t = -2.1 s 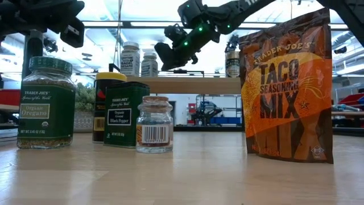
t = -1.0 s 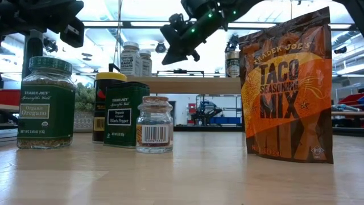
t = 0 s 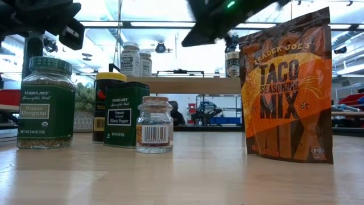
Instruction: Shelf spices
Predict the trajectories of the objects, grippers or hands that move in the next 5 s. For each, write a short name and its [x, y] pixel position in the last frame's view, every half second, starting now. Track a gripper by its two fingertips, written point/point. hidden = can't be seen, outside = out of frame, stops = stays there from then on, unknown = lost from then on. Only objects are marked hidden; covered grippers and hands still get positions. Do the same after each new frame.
robot's right gripper: [182, 47]/[182, 47] [171, 51]/[171, 51] [148, 69]/[148, 69] [155, 73]/[155, 73] [148, 68]/[148, 68] [143, 67]/[143, 67] [150, 76]/[150, 76] [145, 68]/[145, 68] [148, 71]/[148, 71] [159, 48]/[159, 48] [155, 42]/[155, 42]

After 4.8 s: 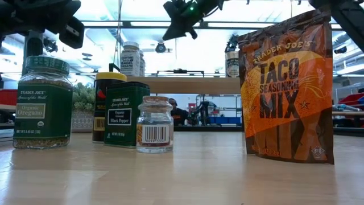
robot's left gripper: [79, 4]/outside [79, 6]/[72, 0] [79, 6]/outside [79, 6]/[72, 0] [79, 5]/outside [79, 6]/outside [79, 6]/outside [79, 5]/outside [79, 5]/outside [83, 13]/[77, 7] [70, 5]/outside
robot's right gripper: [162, 39]/[162, 39] [154, 62]/[154, 62] [147, 66]/[147, 66] [149, 68]/[149, 68] [143, 60]/[143, 60] [144, 61]/[144, 61] [148, 63]/[148, 63] [137, 56]/[137, 56] [142, 62]/[142, 62] [163, 38]/[163, 38] [227, 11]/[227, 11]

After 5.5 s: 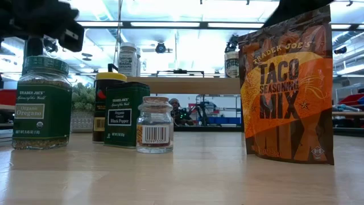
robot's left gripper: [78, 14]/[71, 9] [82, 4]/outside [104, 37]/[104, 34] [105, 61]/[105, 61] [107, 71]/[107, 71] [118, 75]/[118, 75] [123, 76]/[123, 76] [119, 73]/[119, 73] [109, 66]/[109, 66] [101, 47]/[101, 47] [98, 45]/[98, 45]
robot's right gripper: [258, 35]/[258, 35] [252, 48]/[252, 48] [251, 45]/[251, 45] [251, 45]/[251, 45] [251, 45]/[251, 45] [251, 45]/[251, 45] [251, 45]/[251, 45] [251, 45]/[251, 45] [251, 46]/[251, 46] [248, 46]/[248, 47] [197, 39]/[197, 39]

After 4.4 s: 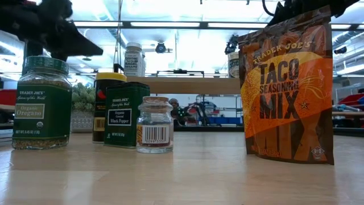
yellow-lidded spice canister: [110, 108] [110, 108] [110, 108] [110, 108] [115, 108] [139, 61] [171, 49] [189, 60] [191, 62] stops
robot's left gripper: [103, 51]/[103, 51] [97, 47]/[97, 47] [97, 44]/[97, 44] [97, 45]/[97, 45] [96, 46]/[96, 45] [96, 46]/[96, 45] [96, 45]/[96, 45] [96, 45]/[96, 45] stops
robot's right gripper: [250, 46]/[250, 47] [213, 37]/[213, 37] [147, 35]/[148, 38] [102, 59]/[108, 60] [105, 86]/[117, 90] [121, 51]/[129, 59] [169, 22]/[176, 27] [179, 50]/[187, 54] [180, 50]/[188, 55] [178, 46]/[188, 50] [202, 20]/[212, 28]

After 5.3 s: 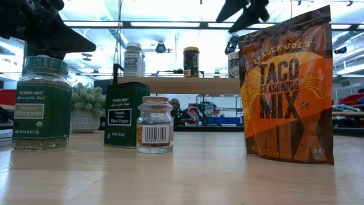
yellow-lidded spice canister: [191, 62] [191, 62] [191, 62] [189, 62] [188, 62] [187, 62] [186, 61] [185, 61] [185, 61] [183, 61] [180, 61]
robot's right gripper: [217, 23]/[228, 33] [196, 35]/[207, 45] [184, 55]/[198, 60] [189, 67]/[202, 69] [182, 64]/[191, 68] [189, 63]/[200, 64] [182, 59]/[189, 64] [187, 51]/[196, 55] [181, 63]/[192, 66] [177, 57]/[186, 62] [219, 41]/[226, 51]

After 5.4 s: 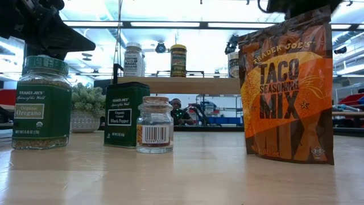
red smoked paprika tin: hidden hidden hidden [222, 47] [211, 62] [208, 66] stops
robot's right gripper: [274, 56]/[269, 65] [304, 119]/[288, 118] [293, 101]/[284, 103] [229, 49]/[226, 52] [211, 70]/[209, 72] [210, 66]/[209, 68] [223, 31]/[224, 38] [210, 14]/[213, 29] [143, 55]/[161, 67] [123, 78]/[144, 88] [123, 103]/[146, 107]

